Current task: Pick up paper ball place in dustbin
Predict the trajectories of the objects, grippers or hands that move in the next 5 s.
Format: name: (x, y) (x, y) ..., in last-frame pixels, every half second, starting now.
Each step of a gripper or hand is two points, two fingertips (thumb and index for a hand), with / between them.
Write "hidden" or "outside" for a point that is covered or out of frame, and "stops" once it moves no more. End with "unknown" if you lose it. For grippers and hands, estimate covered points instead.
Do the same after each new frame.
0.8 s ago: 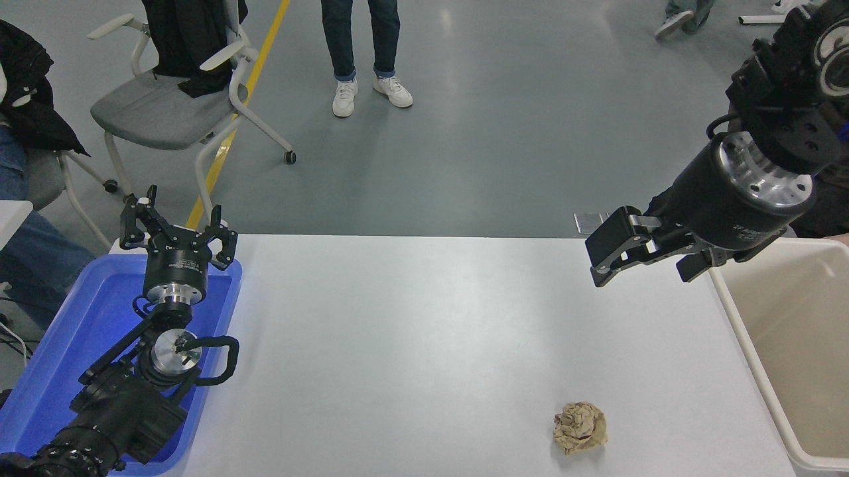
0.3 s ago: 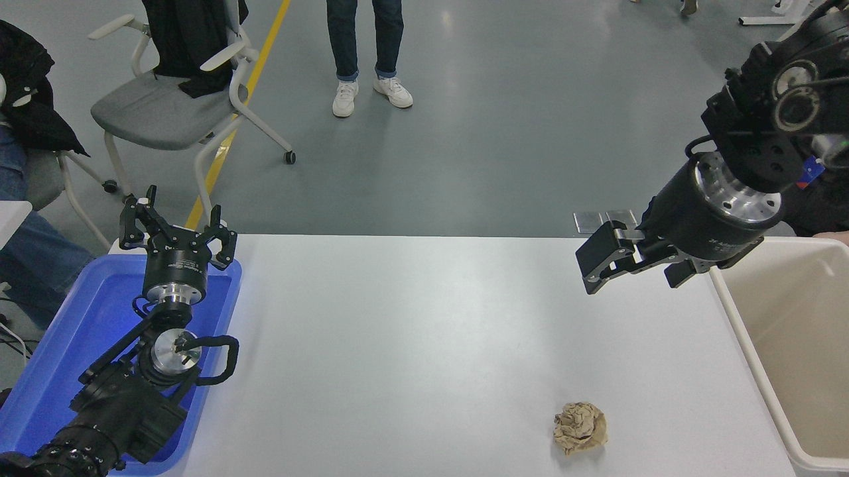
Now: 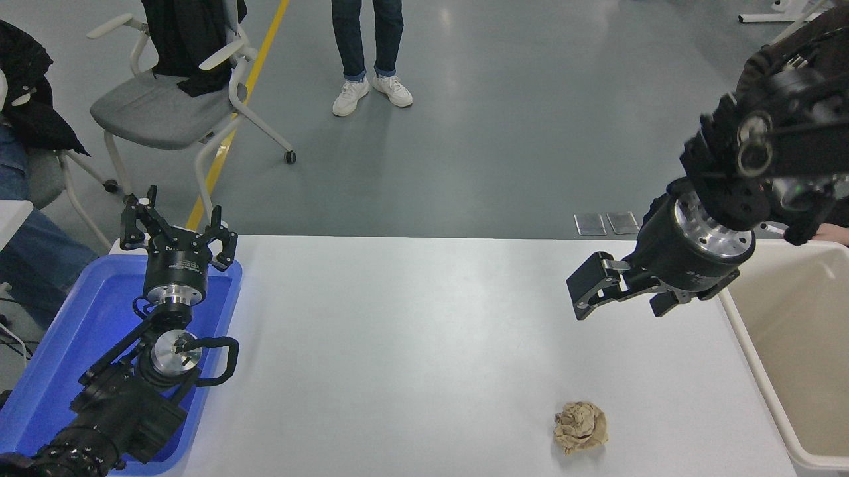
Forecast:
crumpled brown paper ball: (580, 428) (580, 428) (580, 428) (580, 429) (601, 400) (633, 358) (698, 280) (766, 266) hidden hidden (803, 344)
seated person's hand: outside (775, 192)/(759, 197) (754, 173)/(742, 184) stops
robot's right gripper: (583, 311)/(655, 308) (561, 371)/(620, 372) (558, 409)/(611, 409) (562, 424)/(607, 422) (578, 427)/(578, 427) (635, 341)/(635, 341) (697, 266)/(697, 266) (768, 254)/(768, 254) outside outside (799, 324)/outside

